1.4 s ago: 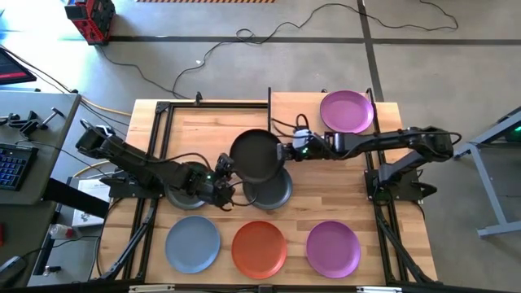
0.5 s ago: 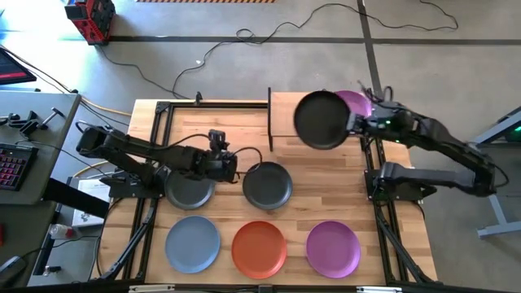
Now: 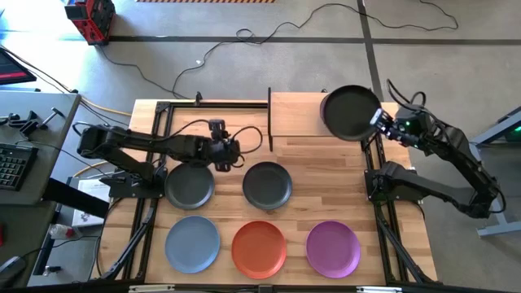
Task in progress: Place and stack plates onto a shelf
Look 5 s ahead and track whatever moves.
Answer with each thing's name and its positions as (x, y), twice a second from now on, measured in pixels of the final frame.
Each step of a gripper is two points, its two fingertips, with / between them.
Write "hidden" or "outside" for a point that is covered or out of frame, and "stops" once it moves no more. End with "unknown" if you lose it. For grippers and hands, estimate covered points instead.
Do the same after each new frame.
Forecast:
robot's left gripper: (230, 134)/(231, 141) (227, 124)/(228, 131) (224, 120)/(226, 128) (224, 120)/(226, 128) (224, 121)/(226, 128) (221, 143)/(223, 150) (212, 161)/(217, 166) (210, 182)/(213, 189) (206, 203)/(203, 211) (213, 213)/(210, 221) (212, 218)/(209, 225)
robot's right gripper: (373, 122)/(373, 122) (372, 119)/(372, 119) (367, 118)/(367, 118) (367, 117)/(368, 118) (367, 116)/(371, 119) (351, 119)/(355, 121) (328, 134)/(332, 135) (312, 146)/(315, 147) (306, 155)/(309, 155) (306, 166)/(309, 165) (307, 169)/(309, 167)

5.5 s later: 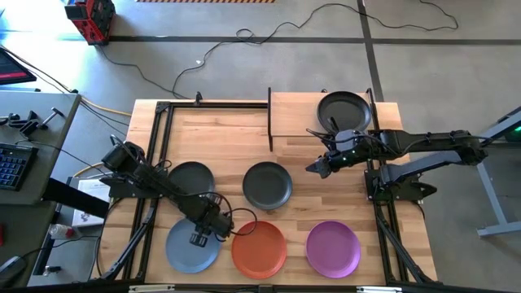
blue plate: (193, 244) (198, 249) (209, 229) (221, 209) (250, 199) (256, 197) (264, 193) (264, 195) (265, 197) (270, 197) (290, 152)
robot's left gripper: (211, 221)/(209, 226) (206, 222)/(206, 223) (200, 202)/(200, 202) (211, 185)/(211, 185) (233, 179)/(233, 179) (238, 177)/(238, 177) (247, 174)/(247, 174) (247, 173)/(248, 174) (249, 173)/(252, 177) (249, 167)/(252, 172) (230, 141)/(234, 147)
robot's right gripper: (307, 169)/(309, 167) (305, 168)/(308, 165) (290, 169)/(292, 166) (279, 185)/(280, 181) (275, 182)/(277, 177) (276, 183)/(278, 179) (279, 183)/(281, 181) (280, 183)/(280, 183) (281, 184)/(281, 184) (287, 183)/(287, 183) (308, 144)/(308, 144)

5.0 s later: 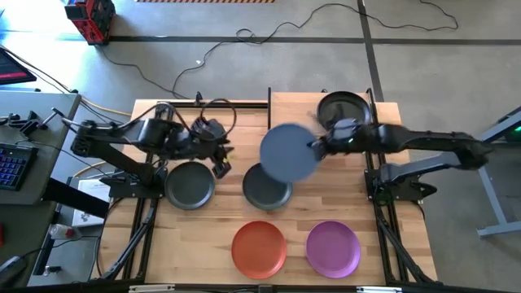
blue plate: (290, 152) (335, 107) (347, 106) (347, 105) (346, 106) stops
robot's left gripper: (230, 141)/(234, 147) (215, 112)/(218, 117) (206, 106)/(209, 111) stops
robot's right gripper: (308, 144)/(308, 144) (353, 111)/(354, 111) (363, 116)/(363, 116) (361, 115)/(361, 115) (360, 115)/(362, 117) (359, 117)/(363, 121) (360, 128)/(364, 132) (347, 126)/(350, 130) (315, 122)/(318, 122) (313, 127)/(319, 126) (311, 135)/(317, 134)

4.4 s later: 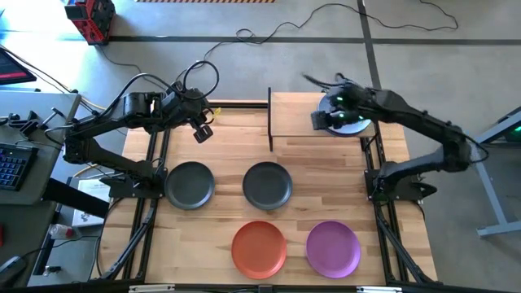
dark gray plate: (189, 186) (189, 186) (189, 186) (189, 186) (189, 186) (189, 186) (189, 186) (189, 186) (192, 183) (198, 172) (206, 144)
robot's left gripper: (204, 104)/(208, 109) (204, 104)/(208, 109) (204, 104)/(208, 109) (204, 108)/(207, 113) (196, 145)/(200, 149) (196, 172)/(200, 175) (206, 188)/(210, 191) (209, 193)/(213, 196) (209, 194)/(212, 196) (209, 189)/(209, 189) (202, 167)/(202, 168)
robot's right gripper: (313, 124)/(319, 123) (309, 134)/(315, 133) (318, 130)/(324, 129) (310, 135)/(317, 134) (289, 151)/(294, 149) (290, 155)/(295, 153) (290, 156)/(295, 153) (291, 156)/(296, 153) (292, 158)/(296, 155) (290, 158)/(294, 154) (279, 141)/(286, 137)

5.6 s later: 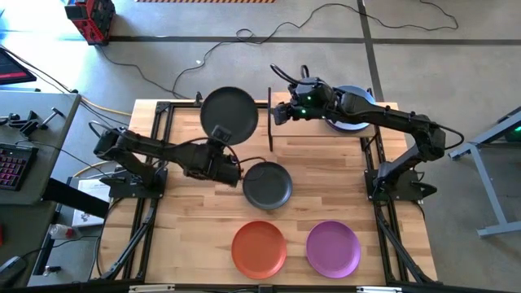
dark gray plate: (230, 116) (237, 114) (245, 112) (253, 110) (270, 105) (287, 100) (304, 95) (296, 110) stops
robot's left gripper: (218, 139)/(218, 139) (236, 135)/(236, 135) (240, 132)/(240, 133) (242, 132)/(241, 133) (248, 131)/(246, 136) (243, 123)/(242, 128) (232, 109)/(233, 115) (230, 105)/(231, 111) (229, 105)/(231, 110) (229, 105)/(231, 110) (232, 119)/(234, 125)
robot's right gripper: (270, 110)/(277, 108) (271, 109)/(277, 107) (275, 108)/(278, 107) (279, 105)/(279, 105) (288, 104)/(288, 104) (308, 97)/(308, 97) (328, 91)/(328, 91) (318, 102)/(318, 102) (316, 103)/(316, 103) (316, 102)/(319, 101) (310, 101)/(314, 100)

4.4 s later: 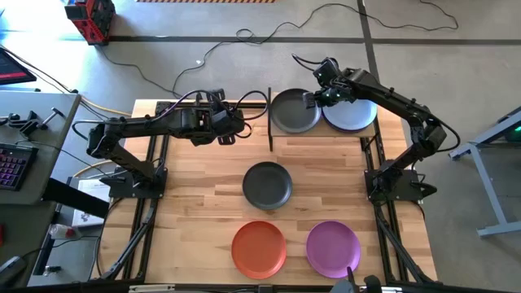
dark gray plate: (267, 186) (267, 186) (267, 186) (267, 186) (267, 186) (267, 186) (267, 186) (265, 188) (259, 186) (255, 172) (250, 158)
robot's left gripper: (229, 105)/(231, 110) (230, 110)/(232, 116) (238, 141)/(240, 146) (242, 154)/(245, 158) (243, 165)/(247, 168) (247, 169)/(250, 172) (247, 170)/(250, 173) (249, 170)/(250, 171) (248, 169)/(248, 169) (243, 157)/(243, 157) (235, 134)/(235, 134)
robot's right gripper: (317, 102)/(318, 102) (313, 100)/(317, 99) (301, 116)/(304, 115) (294, 141)/(296, 139) (294, 150)/(296, 148) (294, 149)/(296, 147) (294, 149)/(296, 147) (294, 147)/(296, 145) (294, 147)/(296, 145) (292, 144)/(297, 140) (279, 143)/(284, 139)

